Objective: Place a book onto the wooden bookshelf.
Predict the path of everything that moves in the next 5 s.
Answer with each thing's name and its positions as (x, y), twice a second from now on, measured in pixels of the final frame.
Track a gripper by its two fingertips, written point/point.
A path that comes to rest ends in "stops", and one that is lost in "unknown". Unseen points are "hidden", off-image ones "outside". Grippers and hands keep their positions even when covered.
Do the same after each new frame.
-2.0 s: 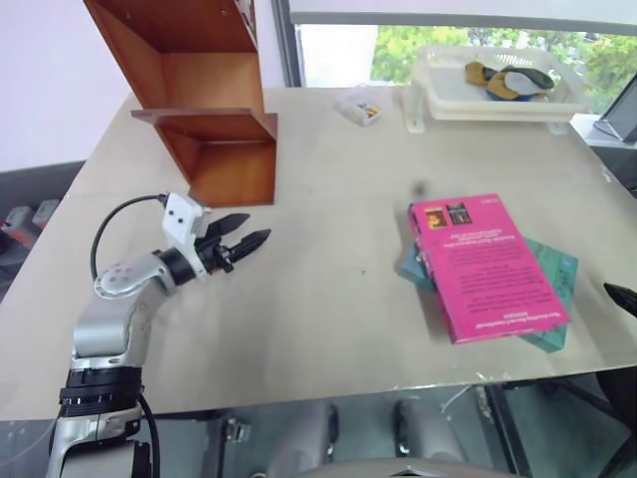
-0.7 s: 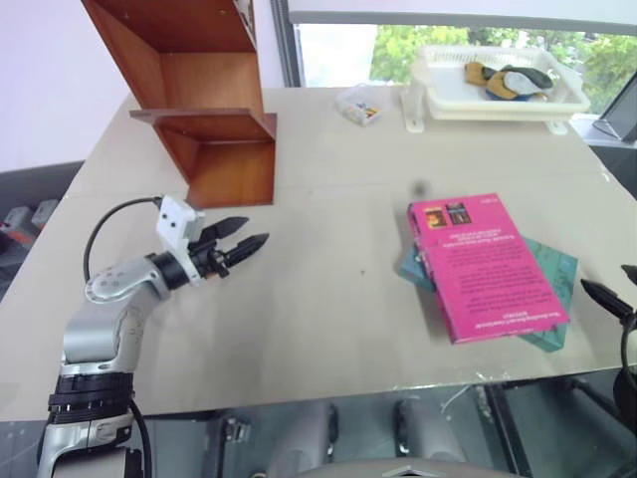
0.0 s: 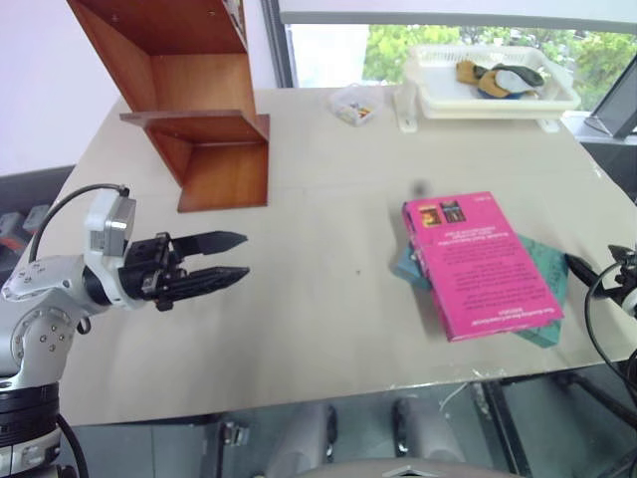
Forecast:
pink book: (480, 265) (463, 265) (447, 265) (434, 265) (399, 267) (348, 277) (340, 279) (345, 278) (352, 277) (364, 272) (360, 248)
teal book: (482, 276) (479, 276) (477, 276) (475, 276) (432, 266) (381, 263) (374, 263) (380, 263) (386, 263) (399, 261) (396, 253)
wooden bookshelf: (189, 98) (188, 98) (188, 99) (187, 100) (174, 103) (171, 104) (176, 101) (185, 97) (196, 95) (203, 94) (203, 94)
left gripper: (248, 238)/(250, 270) (249, 239)/(250, 271) (249, 239)/(251, 272) (251, 240)/(252, 273) (252, 237)/(253, 270) (252, 242)/(254, 273) (264, 255)/(266, 276) (284, 262)/(282, 269) (302, 268)/(298, 278) (322, 266)/(317, 280) (319, 257)/(314, 268)
right gripper: (564, 254)/(608, 246) (568, 252)/(610, 247) (571, 250)/(612, 249) (580, 255)/(619, 255) (520, 259)/(551, 252) (463, 258)/(490, 247) (494, 263)/(518, 243) (560, 271)/(584, 238) (556, 281)/(571, 239) (552, 290)/(564, 244) (561, 305)/(566, 255)

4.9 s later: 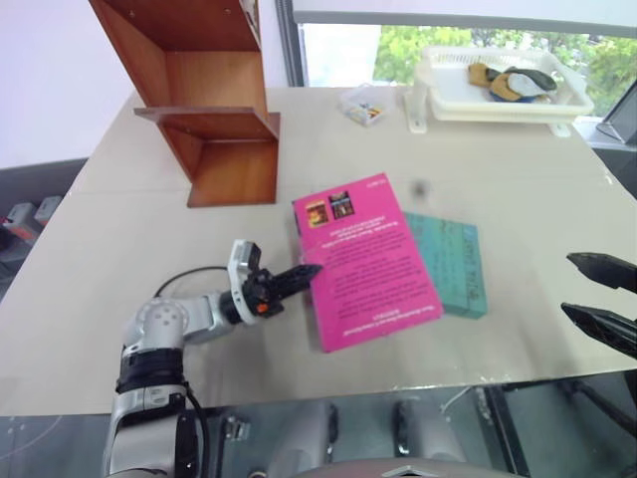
pink book: (365, 261) (339, 196) (349, 191) (358, 185) (385, 116) (340, 105) (310, 93) (278, 80) (246, 66) (209, 80) (200, 85)
teal book: (399, 260) (384, 227) (390, 226) (397, 225) (396, 223) (395, 222) (394, 222) (392, 222) (390, 222) (383, 221) (381, 221)
wooden bookshelf: (203, 94) (203, 94) (205, 93) (207, 92) (203, 93) (200, 90) (201, 88) (199, 88) (198, 88) (189, 90) (185, 91)
left gripper: (322, 267)/(317, 278) (304, 218)/(301, 230) (315, 212)/(311, 224) (326, 206)/(322, 218) (352, 150)/(339, 145) (327, 116)/(320, 102) (307, 96)/(303, 78) (281, 86)/(278, 67) (254, 75)/(252, 56) (227, 86)/(225, 67) (217, 106)/(205, 78)
right gripper: (561, 306)/(566, 256) (557, 301)/(562, 253) (555, 297)/(562, 250) (553, 294)/(561, 248) (595, 267)/(592, 228) (597, 209)/(604, 197) (596, 185)/(607, 184) (595, 181)/(607, 179) (594, 176)/(606, 175) outside outside

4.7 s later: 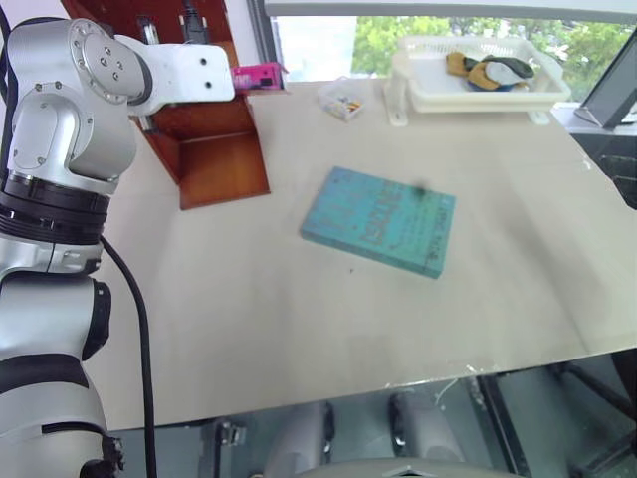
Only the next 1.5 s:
pink book: (195, 85) (203, 85) (211, 85) (216, 86)
wooden bookshelf: (182, 92) (187, 91) (193, 91) (196, 91)
left gripper: (216, 90)/(214, 71) (218, 116)/(200, 83) (220, 143)/(186, 94) (262, 223)/(226, 178)

